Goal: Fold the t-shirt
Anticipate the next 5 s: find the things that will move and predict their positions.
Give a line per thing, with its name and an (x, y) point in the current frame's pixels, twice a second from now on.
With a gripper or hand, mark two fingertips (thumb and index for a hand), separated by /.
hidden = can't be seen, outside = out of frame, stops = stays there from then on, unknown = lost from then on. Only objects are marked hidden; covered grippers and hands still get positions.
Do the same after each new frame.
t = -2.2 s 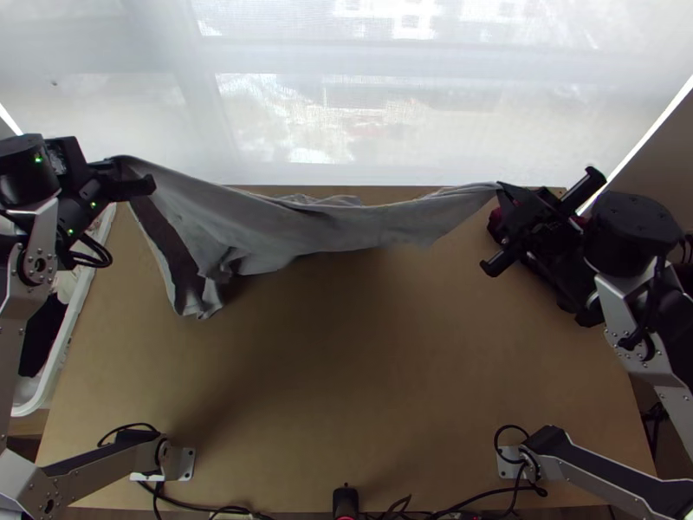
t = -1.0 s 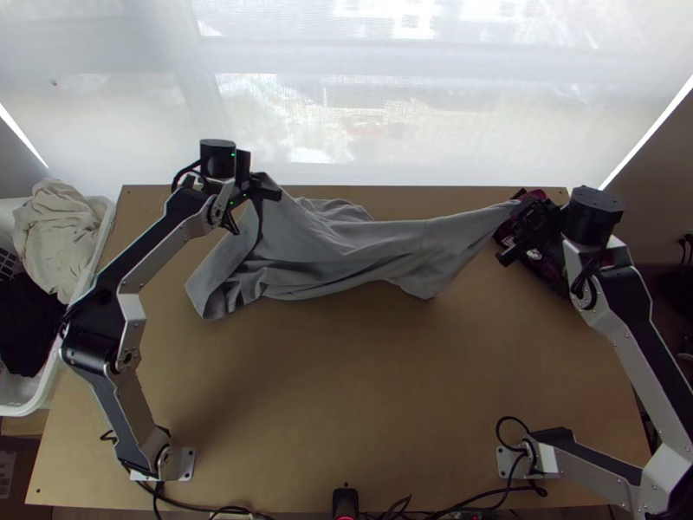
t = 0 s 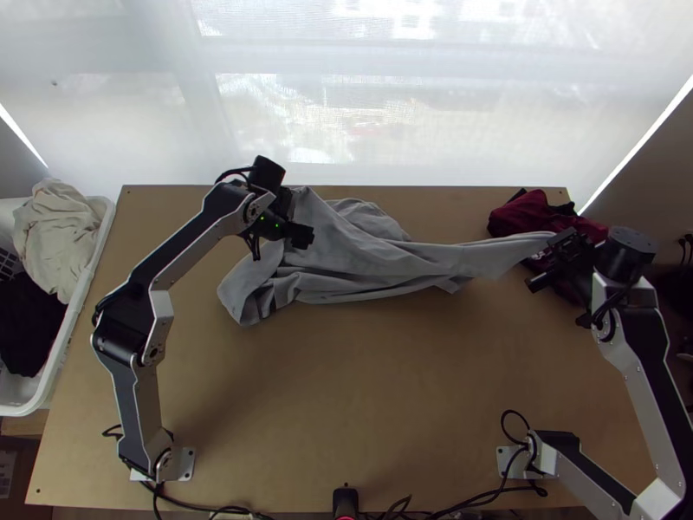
gray t-shirt: (355, 256) (355, 256) (355, 257) (355, 255) (346, 244) (329, 222) (333, 207) (336, 251) (324, 330) (311, 329) (318, 325)
robot's left gripper: (278, 234)/(309, 244) (287, 240)/(316, 249) (290, 240)/(315, 248) (302, 245)/(305, 246) (274, 205)/(274, 205) (183, 119)/(183, 119) (37, 49)/(37, 49) outside outside (154, 206)/(154, 206) (187, 205)/(187, 205)
robot's right gripper: (552, 233)/(553, 233) (549, 234)/(549, 234) (545, 236)/(545, 235) (546, 234)/(546, 234) (547, 215)/(548, 215) (568, 168)/(568, 168) (619, 130)/(620, 130) outside outside (509, 208)/(510, 207) (477, 183)/(477, 183)

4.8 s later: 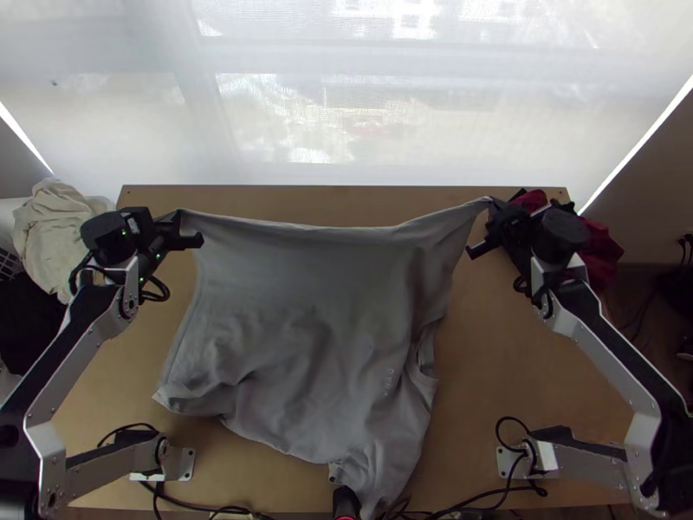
gray t-shirt: (319, 329) (315, 318) (311, 307) (304, 292) (301, 290) (301, 295) (302, 305) (303, 311) (305, 317) stops
hand on the right: outside outside (406, 506)/(428, 490) (406, 509)/(426, 490) (415, 518)/(423, 508) outside outside outside outside outside outside
robot's left gripper: (181, 213)/(181, 213) (185, 193)/(185, 193) (183, 185)/(183, 185) (182, 172)/(182, 172) (181, 171)/(181, 171) (175, 188)/(175, 188) (168, 207)/(168, 207) (163, 228)/(163, 228) (169, 247)/(169, 247) (166, 272)/(186, 270) (138, 276)/(170, 269)
robot's right gripper: (486, 196)/(486, 196) (461, 172)/(462, 172) (438, 162)/(438, 162) (424, 152)/(425, 152) (423, 162)/(423, 162) (428, 187)/(428, 187) (434, 208)/(434, 208) (437, 238)/(438, 238) (438, 262)/(438, 262) (433, 282)/(443, 275) (436, 281)/(468, 261)

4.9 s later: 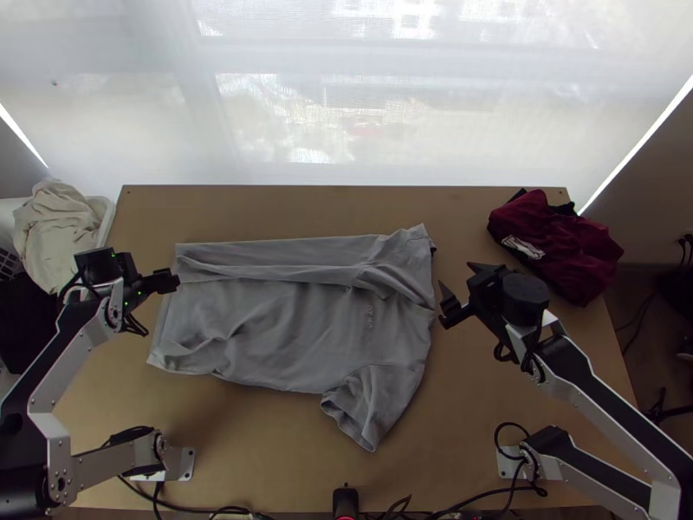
robot's left gripper: (138, 281)/(171, 275) (158, 244)/(185, 235) (178, 246)/(195, 240) (187, 234)/(187, 234) (172, 223)/(194, 216) (150, 278)/(185, 272) (132, 341)/(170, 339) (143, 336)/(178, 337) (148, 337)/(180, 339) (152, 344)/(170, 345) (155, 346)/(155, 346)
robot's right gripper: (434, 282)/(465, 262) (441, 283)/(474, 262) (441, 282)/(473, 259) (441, 284)/(472, 261) (437, 287)/(467, 262) (430, 288)/(460, 262) (433, 303)/(463, 274) (437, 326)/(466, 295) (441, 331)/(470, 300) stops

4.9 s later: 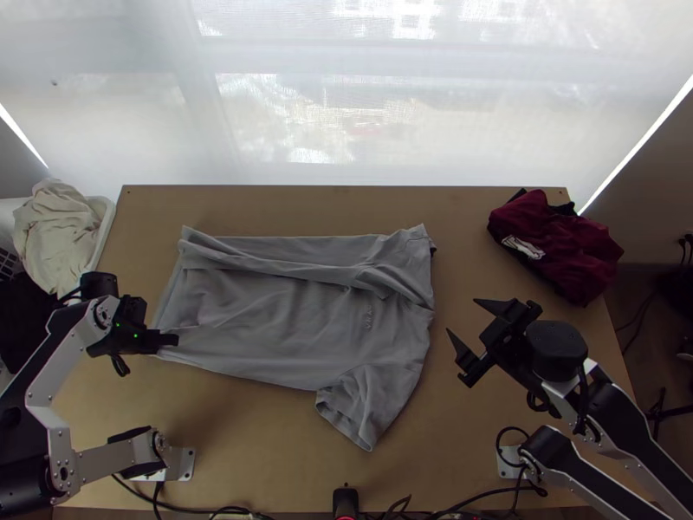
gray t-shirt: (304, 316) (304, 316) (304, 316) (304, 316) (304, 316) (304, 314) (303, 303) (300, 290) (296, 280) (295, 273) (298, 265)
robot's left gripper: (156, 348)/(158, 348) (148, 339)/(148, 339) (151, 341)/(151, 341) (153, 343)/(153, 343) (155, 340)/(155, 340) (153, 338)/(153, 338) (147, 333)/(147, 333) (143, 312)/(143, 312) (145, 275)/(145, 275) (157, 235)/(157, 235) (173, 216)/(173, 216)
robot's right gripper: (443, 330)/(472, 299) (427, 376)/(444, 337) (399, 441)/(397, 397) (368, 451)/(363, 412) (355, 430)/(354, 415) (358, 413)/(358, 413) (379, 358)/(379, 357) (396, 307)/(396, 307) (411, 263)/(411, 263) (412, 240)/(412, 240) (409, 221)/(410, 221)

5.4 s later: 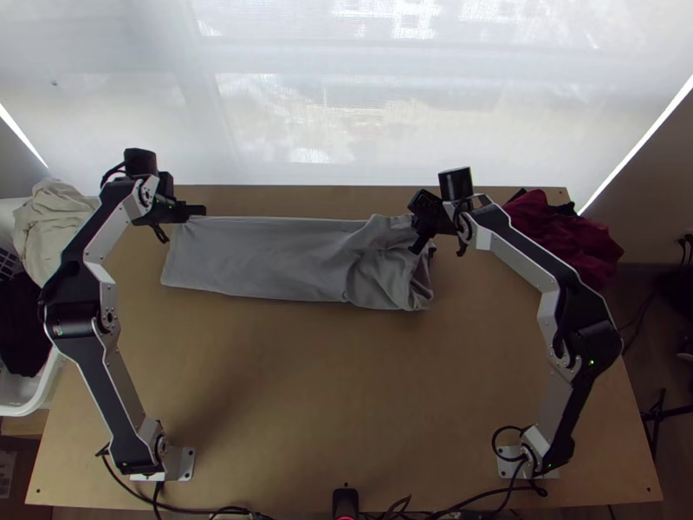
gray t-shirt: (301, 260) (302, 263) (302, 263) (302, 263) (302, 263) (303, 263) (306, 263) (314, 259) (325, 252) (339, 251) (350, 257)
robot's left gripper: (181, 215)/(181, 215) (180, 223)/(202, 223) (162, 238)/(194, 235) (166, 245)/(198, 242) (171, 249)/(203, 246) (182, 254)/(204, 251) (198, 252)/(200, 251) (214, 215)/(216, 215) (251, 195)/(252, 195) (297, 200)/(299, 200) (354, 218)/(355, 218)
robot's right gripper: (414, 217)/(414, 217) (412, 229)/(429, 208) (393, 214)/(421, 187) (348, 274)/(367, 241) (350, 292)/(367, 260) (354, 289)/(371, 259) (356, 288)/(373, 258) (358, 289)/(375, 259) (364, 273)/(384, 243) (406, 245)/(433, 215) (434, 257)/(464, 229)

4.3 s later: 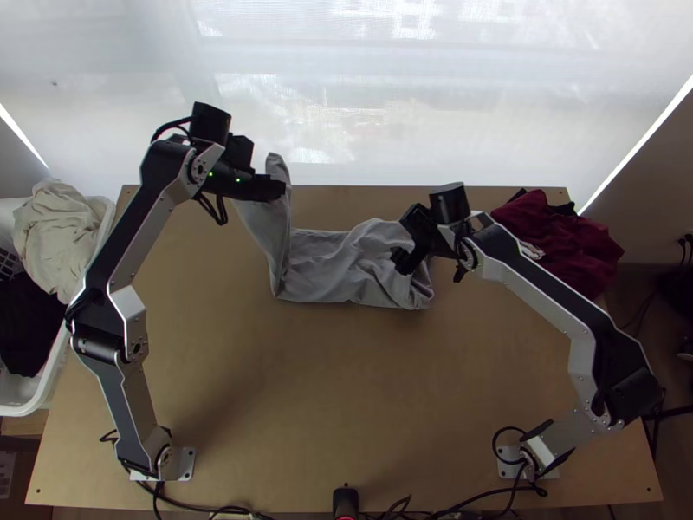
gray t-shirt: (335, 249) (345, 255) (356, 260) (365, 264) stops
robot's left gripper: (277, 195)/(278, 195) (332, 214)/(333, 214) (376, 228)/(378, 228) (381, 246)/(405, 256) (329, 229)/(358, 236) (285, 246)/(314, 249) (282, 247)/(310, 249) (293, 242)/(321, 245) (306, 245)/(333, 249) (311, 252)/(337, 256) (308, 246)/(335, 250)
robot's right gripper: (387, 251)/(411, 221) (426, 252)/(456, 224) (439, 259)/(471, 233) (444, 262)/(476, 236) (425, 260)/(453, 232) (339, 235)/(360, 204) (360, 255)/(382, 225) (399, 286)/(425, 259) (397, 279)/(424, 253) (402, 292)/(426, 269) (406, 273)/(432, 246)

